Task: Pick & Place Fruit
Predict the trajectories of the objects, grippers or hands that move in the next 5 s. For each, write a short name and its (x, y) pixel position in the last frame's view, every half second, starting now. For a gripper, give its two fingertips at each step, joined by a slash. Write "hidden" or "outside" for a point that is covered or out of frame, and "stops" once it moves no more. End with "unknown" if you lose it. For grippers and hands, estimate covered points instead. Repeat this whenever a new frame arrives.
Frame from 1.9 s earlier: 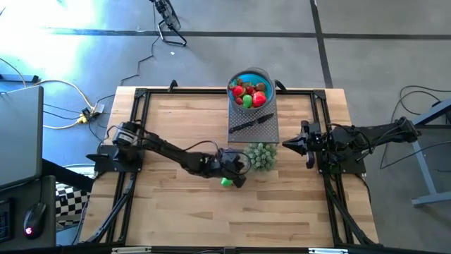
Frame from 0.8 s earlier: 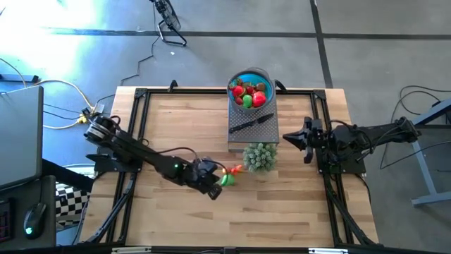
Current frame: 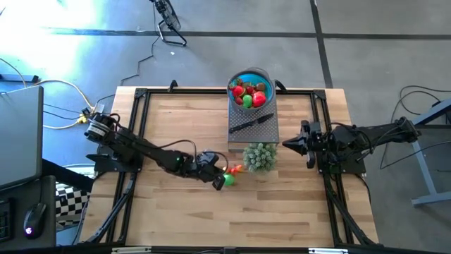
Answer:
robot's left gripper: (225, 172)/(225, 172) (222, 170)/(226, 174) (217, 167)/(228, 177) (218, 166)/(229, 177) (218, 171)/(227, 184) (222, 176)/(230, 190) (223, 177)/(232, 190) (226, 174)/(234, 188) (226, 174)/(234, 188) (223, 176)/(230, 191) (223, 177)/(230, 192)

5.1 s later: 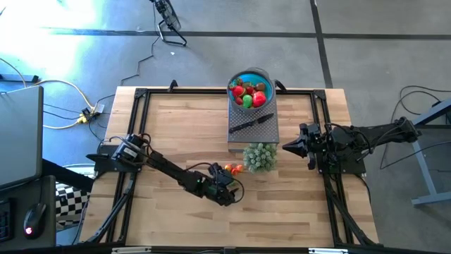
green toy pear: (229, 183) (229, 183) (229, 183) (229, 182) (229, 182) (229, 181) hidden hidden hidden hidden (268, 141)
robot's left gripper: (223, 177)/(230, 192) (223, 178)/(228, 192) (220, 179)/(225, 193) (220, 179)/(226, 193) (220, 179)/(226, 192) (221, 180)/(225, 189) (225, 182)/(230, 191) (228, 190)/(233, 199) (234, 196)/(240, 204) (252, 184)/(259, 192) (265, 142)/(273, 151)
robot's right gripper: (282, 148)/(282, 148) (282, 148)/(282, 148) (282, 147)/(282, 147) (283, 146)/(283, 146) (283, 147)/(283, 147) (283, 149)/(283, 148) (283, 151)/(283, 151) (284, 154)/(284, 154) (286, 160)/(286, 160) (291, 170)/(291, 170) (295, 174)/(295, 174)

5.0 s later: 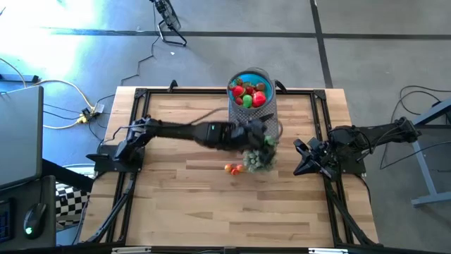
green toy pear: (268, 141) (259, 92) hidden hidden (250, 89) stops
robot's left gripper: (265, 139)/(273, 147) (255, 92)/(265, 97) (247, 76)/(256, 80) (249, 76)/(258, 80) (248, 76)/(261, 81) (249, 77)/(261, 83) (260, 82)/(269, 89) (258, 106)/(265, 115) (270, 138)/(276, 149) (266, 156)/(270, 167) (259, 152)/(262, 163)
robot's right gripper: (295, 174)/(295, 174) (288, 164)/(288, 164) (285, 159)/(285, 159) (285, 159)/(285, 158) (285, 158)/(285, 158) (285, 158)/(285, 158) (285, 158)/(285, 158) (285, 158)/(285, 158) (286, 162)/(286, 162) (283, 153)/(283, 153) (282, 147)/(282, 147)

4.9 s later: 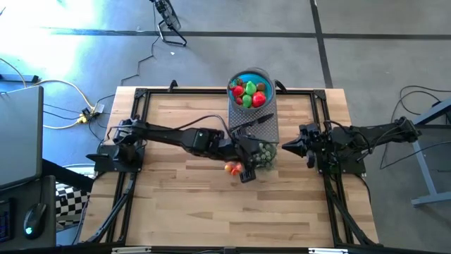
robot's left gripper: (259, 150)/(262, 162) (248, 147)/(250, 157) (233, 146)/(235, 156) (225, 142)/(227, 153) (224, 162)/(226, 172) (226, 172)/(228, 182) (231, 166)/(231, 176) (233, 168)/(232, 178) (236, 170)/(236, 180) stops

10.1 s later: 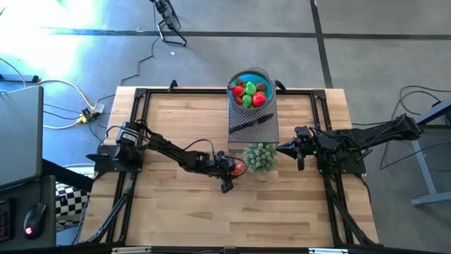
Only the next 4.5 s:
small red strawberry: (235, 171) (235, 171) (232, 175) (241, 168) (249, 144) (248, 109) (244, 97) (240, 88) stops
robot's left gripper: (235, 173)/(236, 179) (235, 174)/(236, 179) (234, 175)/(235, 181) (245, 170)/(247, 176) (250, 143)/(253, 149) (247, 102)/(252, 107) (239, 85)/(244, 88) (237, 86)/(242, 90) (237, 86)/(242, 90) (238, 87)/(245, 93)

